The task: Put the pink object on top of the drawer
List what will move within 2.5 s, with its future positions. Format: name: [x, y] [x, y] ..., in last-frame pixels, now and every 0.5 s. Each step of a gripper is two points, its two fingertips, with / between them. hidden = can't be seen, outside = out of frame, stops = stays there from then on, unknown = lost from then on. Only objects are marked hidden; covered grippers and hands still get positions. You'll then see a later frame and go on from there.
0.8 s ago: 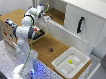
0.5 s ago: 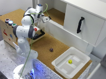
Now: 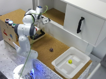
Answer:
pinkish-red block: [35, 30] hidden hidden [37, 27] [38, 26] [38, 23]
gripper: [39, 25]/[35, 27] [39, 26]/[35, 28] [38, 27]/[35, 28] [38, 27]/[36, 27] [39, 23]/[37, 24] [38, 20]/[37, 21]

